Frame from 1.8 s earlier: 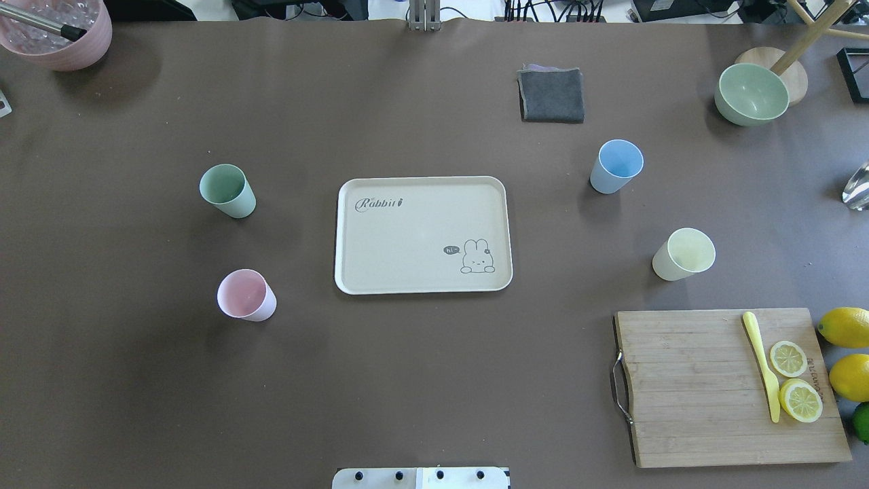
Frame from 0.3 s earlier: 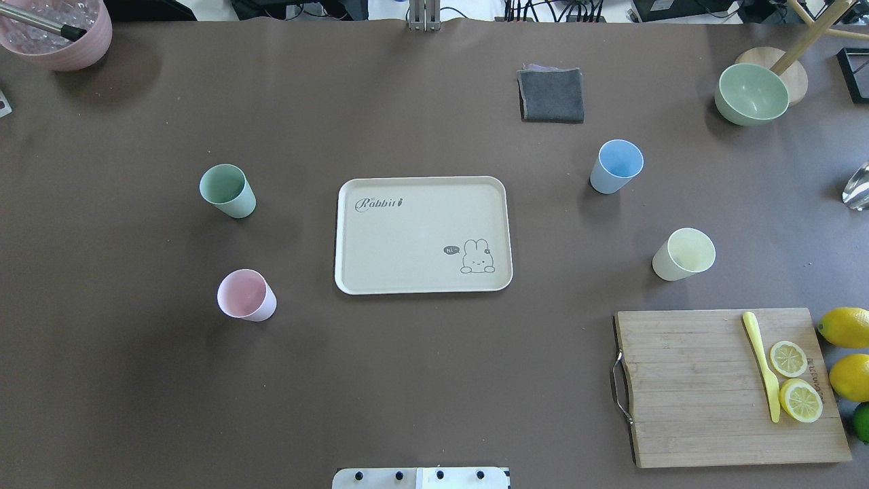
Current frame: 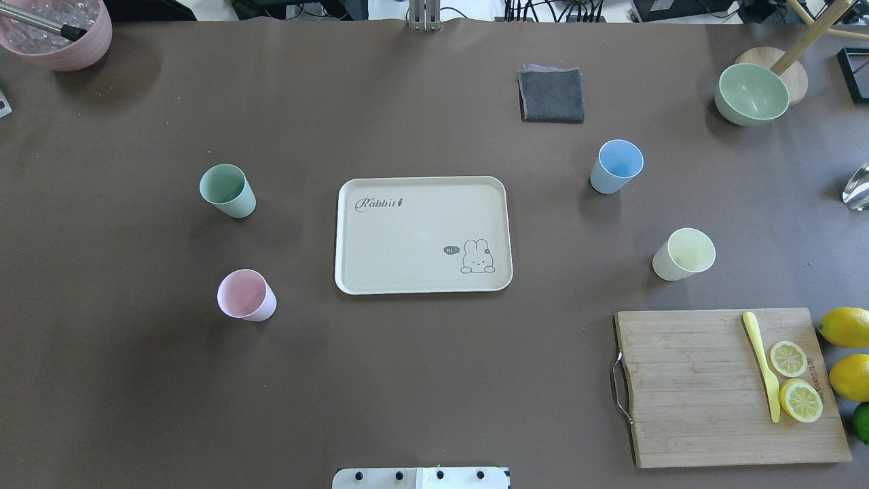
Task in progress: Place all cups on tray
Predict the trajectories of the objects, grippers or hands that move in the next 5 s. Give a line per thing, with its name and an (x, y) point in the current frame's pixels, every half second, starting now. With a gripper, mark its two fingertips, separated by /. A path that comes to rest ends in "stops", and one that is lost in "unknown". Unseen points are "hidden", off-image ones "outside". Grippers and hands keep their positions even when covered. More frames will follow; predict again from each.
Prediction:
robot's right gripper: outside outside outside outside outside outside outside outside (836, 163)/outside (734, 192)/(787, 195) (702, 232)/(752, 235)

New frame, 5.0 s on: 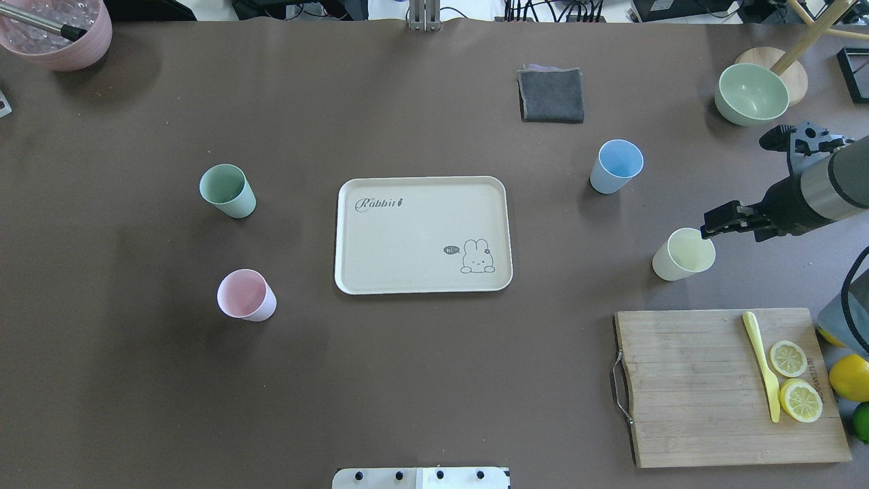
pale yellow cup: (683, 254) (682, 254) (681, 255) (680, 255) (663, 212) (584, 191) (507, 207) (471, 230) (473, 242) (478, 245) (481, 246)
robot's right gripper: (702, 231)/(753, 233) (694, 249)/(744, 251) (694, 253)/(733, 255) (697, 257)/(700, 257) (686, 218)/(688, 218) (606, 184)/(608, 184) (517, 205)/(519, 206) (490, 229)/(492, 230) (493, 239)/(495, 239) (494, 243)/(498, 244) (479, 231)/(508, 236)

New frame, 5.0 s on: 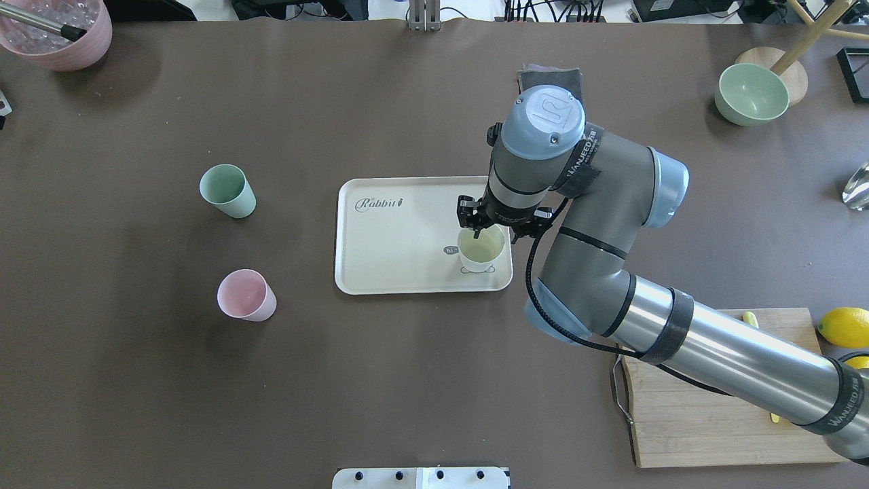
green cup: (227, 190) (227, 190) (227, 190) (227, 190) (227, 190) (227, 190) (227, 190) (227, 190) (227, 189) (230, 179) (271, 147)
robot's left gripper: outside outside outside/(3, 115) outside/(29, 104) (82, 126)/(130, 128) (138, 153)/(185, 157) (178, 171)/(223, 178) (189, 178)/(221, 184) (199, 180)/(218, 183) (209, 178)/(210, 178) (247, 139)/(248, 140)
robot's right gripper: (481, 233)/(507, 237) (485, 191)/(536, 202) (572, 139)/(625, 145) (627, 137)/(679, 139) (641, 131)/(693, 134) (645, 128)/(697, 131) stops

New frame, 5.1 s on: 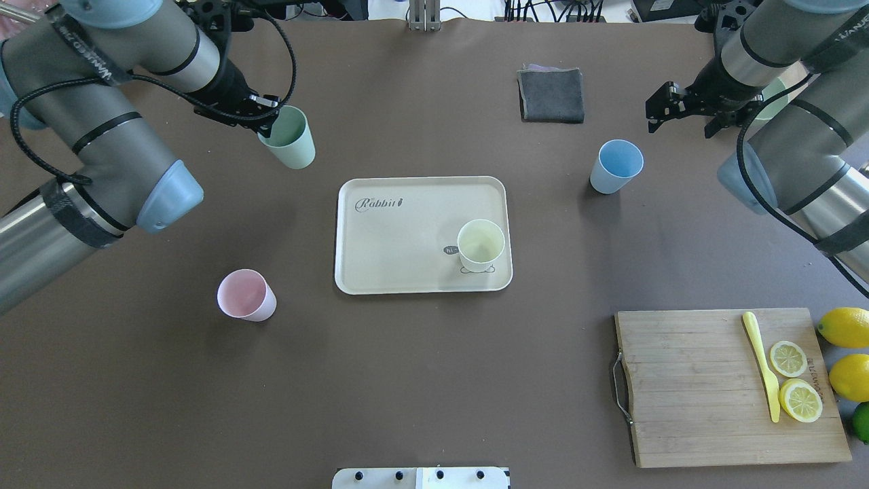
green cup: (287, 137) (362, 177) (371, 193) stops
blue cup: (616, 166) (616, 166) (616, 166) (616, 166) (616, 166) (616, 166) (616, 166) (616, 166) (612, 163) (554, 158) (497, 154)
robot's left gripper: (266, 135)/(267, 135) (350, 178)/(351, 178) (350, 189)/(351, 189) (352, 188)/(353, 188) (344, 187)/(357, 188) (311, 153)/(361, 154) (279, 124)/(333, 126) (267, 116)/(322, 120) (258, 105)/(312, 109) (237, 94)/(291, 100) (203, 91)/(257, 98)
robot's right gripper: (652, 128)/(704, 133) (654, 126)/(707, 131) (655, 125)/(707, 130) (655, 124)/(708, 129) (654, 125)/(707, 129) (650, 131)/(703, 136) (625, 160)/(674, 162) (621, 171)/(657, 172) (629, 164)/(632, 164) (600, 133)/(602, 133) (517, 156)/(519, 156)

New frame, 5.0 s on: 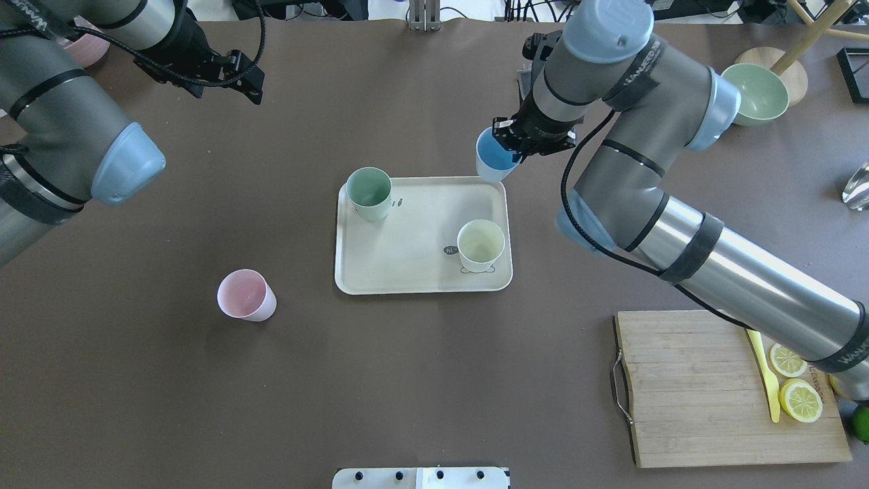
blue cup: (498, 153) (474, 175) (465, 184) stops
pink cup: (246, 295) (246, 295) (246, 295) (246, 295) (246, 295) (246, 295) (246, 295) (246, 295) (253, 290) (277, 274) (302, 259)
robot's left gripper: (204, 91)/(258, 98) (188, 89)/(243, 95) (180, 85)/(235, 91) (181, 92)/(236, 96) (177, 153)/(233, 154) (177, 226)/(232, 229) (186, 262)/(238, 266) (198, 279)/(249, 285) (215, 282)/(250, 286) (239, 281)/(240, 281) (280, 253)/(282, 254)
robot's right gripper: (520, 154)/(522, 154) (485, 182)/(487, 182) (482, 182)/(484, 182) (475, 162)/(513, 167) (521, 110)/(571, 118) (577, 88)/(628, 98) (594, 85)/(645, 95) (601, 88)/(652, 98) (605, 90)/(657, 100) stops

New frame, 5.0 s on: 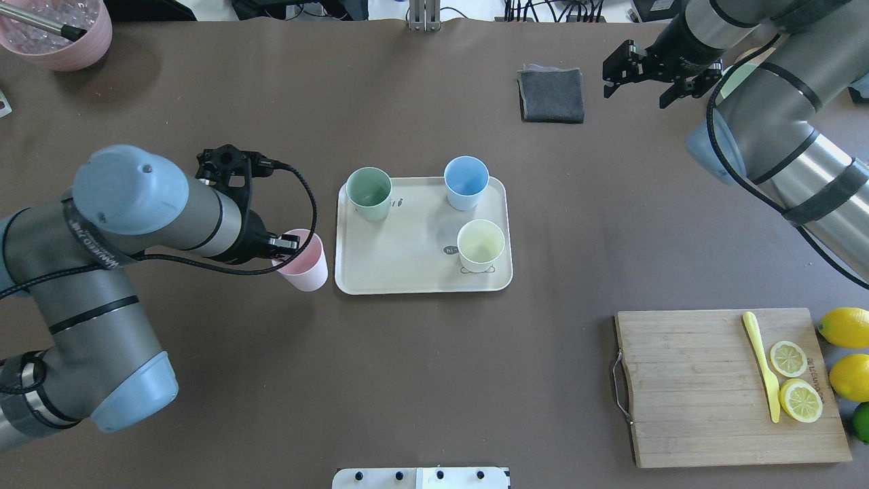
pink cup: (300, 259) (334, 251) (368, 243) (369, 250) stops
robot's left gripper: (277, 255)/(279, 255) (328, 237)/(330, 237) (348, 238)/(350, 238) (347, 240)/(361, 242) (303, 205)/(352, 215) (208, 141)/(264, 154) (143, 108)/(200, 120) (23, 83)/(84, 95) outside outside outside
robot's right gripper: (606, 94)/(658, 103) (609, 95)/(660, 104) (614, 97)/(665, 106) (620, 98)/(671, 108) (627, 94)/(679, 105) (682, 101)/(737, 110) (831, 134)/outside outside outside stops

